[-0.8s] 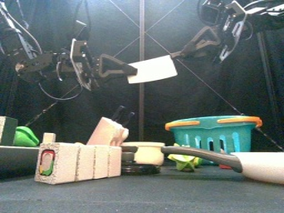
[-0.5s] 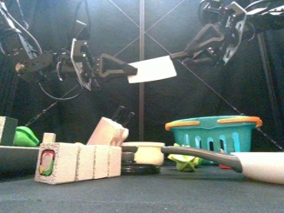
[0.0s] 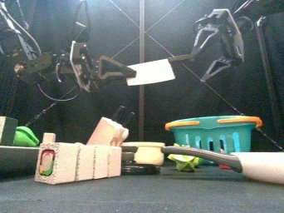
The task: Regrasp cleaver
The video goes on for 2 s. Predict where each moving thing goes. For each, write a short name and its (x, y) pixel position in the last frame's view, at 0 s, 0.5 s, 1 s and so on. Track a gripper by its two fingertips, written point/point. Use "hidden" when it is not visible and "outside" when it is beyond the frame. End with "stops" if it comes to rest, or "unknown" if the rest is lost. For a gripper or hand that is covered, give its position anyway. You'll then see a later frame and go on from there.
white cleaver with dark handle: (154, 71) (154, 72) (159, 77) (160, 80) (162, 83)
left gripper: (136, 74)/(134, 75) (136, 75)/(134, 76) (141, 80)/(140, 80) (143, 82)/(141, 83) (145, 85)/(143, 86)
right gripper: (192, 58)/(202, 80) (198, 48)/(205, 71) (190, 65)/(189, 79) (192, 70)/(190, 79) (193, 74)/(191, 79)

